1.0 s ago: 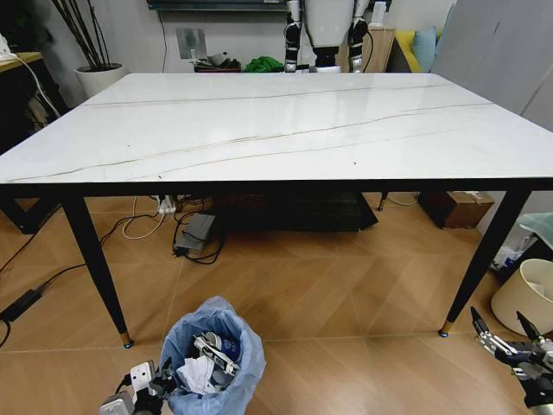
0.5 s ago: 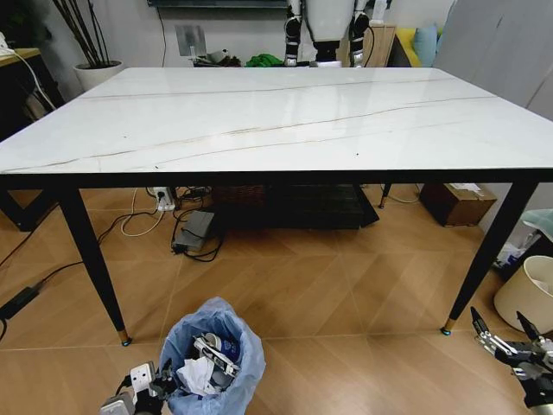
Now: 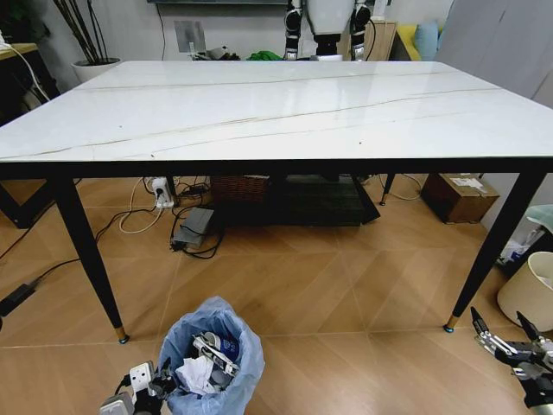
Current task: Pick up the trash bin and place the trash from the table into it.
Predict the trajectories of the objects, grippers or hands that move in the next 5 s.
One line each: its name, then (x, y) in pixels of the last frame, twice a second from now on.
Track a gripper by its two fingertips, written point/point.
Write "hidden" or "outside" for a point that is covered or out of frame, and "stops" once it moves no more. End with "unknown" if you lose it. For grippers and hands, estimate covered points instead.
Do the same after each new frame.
robot's left gripper: (167, 361)/(167, 361) (168, 361)/(168, 360) (167, 360)/(167, 360) (166, 358)/(166, 358) (166, 345)/(166, 345) (167, 352)/(167, 352) (164, 352)/(174, 347) (153, 353)/(181, 340) (127, 340)/(165, 326) (109, 329)/(150, 317) (100, 323)/(143, 312)

